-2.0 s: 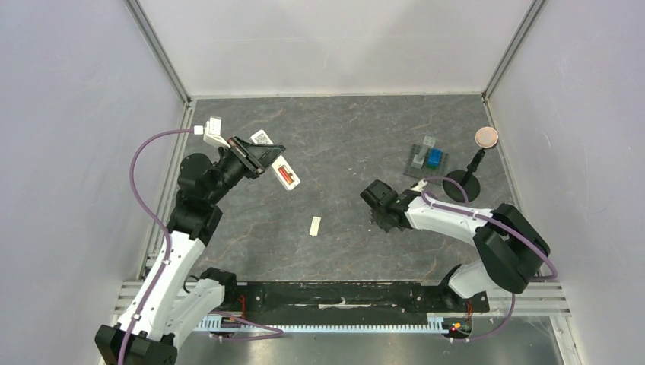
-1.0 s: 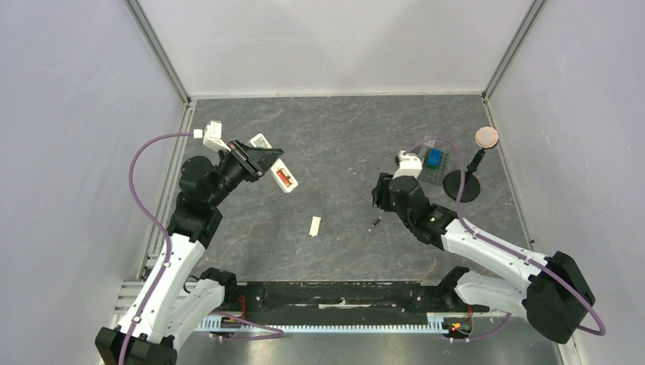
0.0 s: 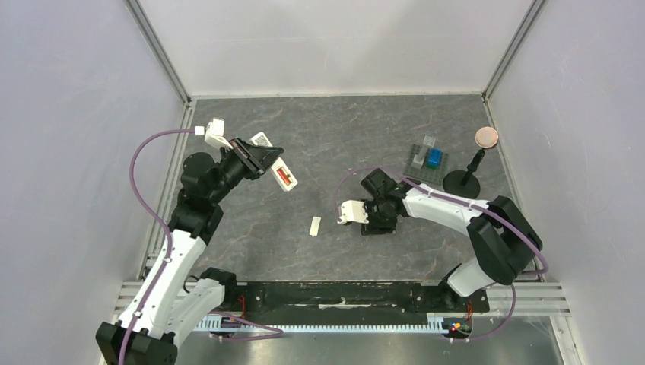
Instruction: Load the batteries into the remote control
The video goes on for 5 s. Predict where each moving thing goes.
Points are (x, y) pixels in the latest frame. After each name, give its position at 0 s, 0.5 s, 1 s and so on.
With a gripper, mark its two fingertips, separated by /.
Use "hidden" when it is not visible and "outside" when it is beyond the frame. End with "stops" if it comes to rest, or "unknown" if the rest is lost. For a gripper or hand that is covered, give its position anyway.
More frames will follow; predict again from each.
white remote control: (273, 161) (273, 161) (273, 160) (273, 160) (285, 164) (311, 176) (323, 179) (326, 181) (328, 182) (328, 182) (326, 174)
robot's left gripper: (279, 149)/(281, 148) (278, 149)/(281, 147) (277, 148)/(280, 147) (277, 148)/(280, 147) (286, 152)/(289, 151) (322, 173)/(323, 171) (334, 173)/(336, 171) (336, 175)/(338, 173) (336, 175)/(338, 173) (336, 176)/(337, 174) (335, 168)/(336, 165)
robot's right gripper: (381, 232)/(378, 216) (380, 232)/(377, 216) (377, 228)/(375, 219) (372, 224)/(372, 223) (346, 184)/(346, 183) (336, 190)/(337, 190) (332, 198)/(333, 198) (333, 198)/(333, 198) (328, 194)/(334, 195) (329, 192)/(337, 193) (340, 187)/(351, 189)

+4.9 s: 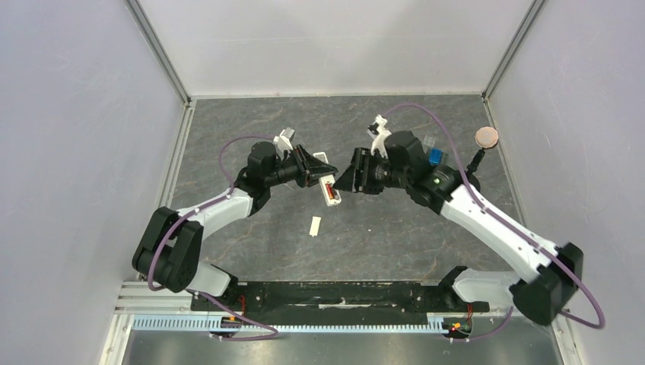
white remote control: (326, 178) (326, 161) (325, 154) (324, 154) (324, 155) (323, 155) (322, 156) (322, 157) (321, 159) (321, 163) (324, 168)
small dark battery: (334, 193) (334, 172) (334, 164) (334, 164) (333, 164) (332, 165) (332, 166) (332, 167) (330, 169) (329, 174) (331, 182)
robot's left gripper: (335, 172)/(337, 170) (334, 153)/(334, 149) (334, 144)/(334, 140) (333, 144)/(333, 140) (334, 145)/(333, 142) (333, 146)/(332, 142) (332, 146)/(331, 142) (332, 148)/(331, 144) (332, 150)/(331, 146) (329, 153)/(330, 149) (336, 160)/(337, 158)
robot's right gripper: (334, 185)/(346, 186) (344, 176)/(354, 180) (340, 169)/(346, 173) (340, 168)/(345, 173) (340, 165)/(345, 169) (336, 166)/(340, 169) (333, 168)/(335, 170) (330, 165)/(334, 172) (332, 169)/(335, 174) (329, 170)/(333, 176) (328, 169)/(335, 170)

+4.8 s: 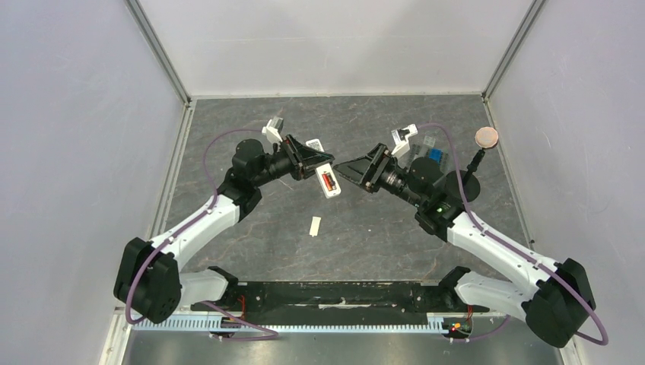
white remote control: (324, 167) (325, 170) (326, 172) (321, 168) (290, 163) (270, 173) (267, 177) (268, 175) (274, 176) hidden hidden
small dark battery: (331, 180) (331, 186) (332, 189) (327, 185) (299, 175) (280, 185) (277, 188) hidden hidden hidden hidden
robot's left gripper: (332, 160)/(333, 157) (337, 164)/(338, 163) (338, 164)/(339, 162) (338, 161)/(339, 159) (292, 152)/(295, 150) (266, 162)/(270, 159) (269, 167)/(272, 165) (272, 166)/(275, 164) (271, 167)/(277, 162) (241, 186)/(257, 170) (246, 187)/(260, 173)
robot's right gripper: (334, 167)/(340, 172) (326, 175)/(332, 174) (327, 180)/(329, 179) (323, 180)/(330, 180) (333, 181)/(345, 181) (317, 215)/(333, 209) (287, 203)/(301, 183) (269, 200)/(282, 180) (277, 194)/(283, 186) (324, 200)/(329, 191) (360, 212)/(362, 202)

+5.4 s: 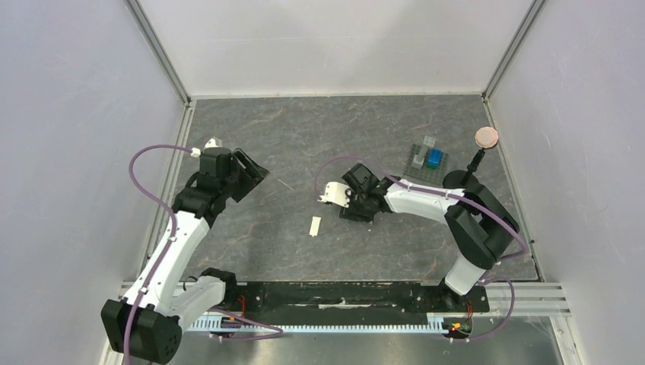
white battery cover: (315, 226) (315, 226) (315, 226) (315, 226) (315, 226) (315, 226) (317, 221) (313, 218) (308, 216) stops
robot's left gripper: (252, 185)/(266, 172) (250, 182)/(264, 169) (248, 197)/(261, 185) (246, 202)/(259, 190) (247, 209)/(260, 197) (244, 208)/(257, 197) (268, 226)/(279, 216) (292, 225)/(302, 220) (297, 216)/(307, 212) (300, 215)/(306, 212) (304, 217)/(304, 217)
robot's right gripper: (362, 217)/(365, 199) (329, 182)/(339, 173) (313, 209)/(331, 209) (311, 213)/(325, 216) (313, 217)/(325, 221) (316, 219)/(321, 221) (319, 211)/(325, 213) (316, 210)/(321, 213) (308, 206)/(313, 209) stops

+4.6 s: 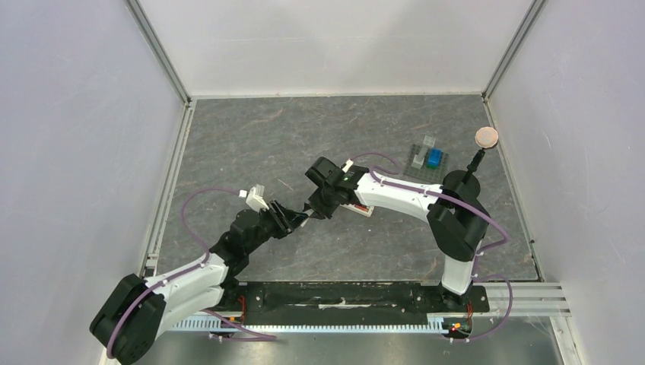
white battery cover: (306, 217) (304, 215) (315, 215) (325, 217) (332, 219) (348, 211) (364, 204) (382, 207) stops
robot's left gripper: (300, 217)/(306, 214) (303, 218)/(303, 218) (313, 215)/(313, 215) (330, 218)/(330, 218) (331, 221)/(331, 221) (334, 220)/(334, 221) (321, 198)/(334, 198) (312, 188)/(328, 184) (316, 184)/(332, 181) (319, 184)/(333, 181) (322, 186)/(336, 184)
robot's right gripper: (307, 210)/(311, 214) (302, 205)/(315, 216) (324, 201)/(342, 200) (330, 217)/(335, 208) (339, 221)/(340, 215) (340, 220)/(340, 220) (367, 205)/(367, 205) (394, 213)/(394, 213) (384, 208)/(384, 208) (377, 203)/(378, 203) (384, 201)/(384, 201)

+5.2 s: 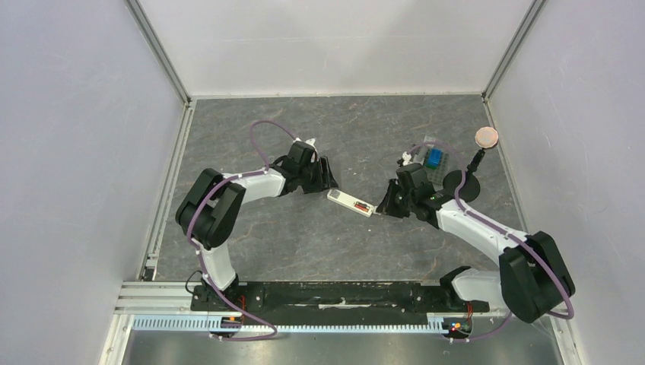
white remote control: (350, 203) (348, 203) (345, 203) (340, 209) (335, 216) (335, 216) (334, 217) (328, 218) stops
small dark battery: (362, 206) (356, 209) (350, 212) (345, 209) (341, 205) (341, 205) (341, 207) (338, 213) (338, 214) (338, 214) hidden
white battery cover: (381, 211) (370, 203) (357, 195) (344, 195) (339, 190) (361, 185) (352, 193) (344, 203) (348, 200) (341, 221) (341, 215)
robot's left gripper: (324, 189)/(337, 186) (324, 192)/(336, 189) (311, 196)/(322, 194) (299, 204)/(311, 200) (296, 215)/(307, 211) (323, 232)/(327, 232) (330, 233)/(334, 233) (320, 227)/(323, 227) (309, 227)/(315, 226) (294, 229)/(310, 224) (294, 228)/(310, 220)
robot's right gripper: (378, 210)/(379, 210) (366, 210)/(367, 210) (354, 195)/(355, 195) (336, 204)/(336, 204) (337, 191)/(338, 190) (361, 184)/(362, 184) (351, 195)/(352, 195) (344, 204)/(345, 204) (349, 201)/(350, 201) (344, 219)/(344, 219) (344, 213)/(345, 213)

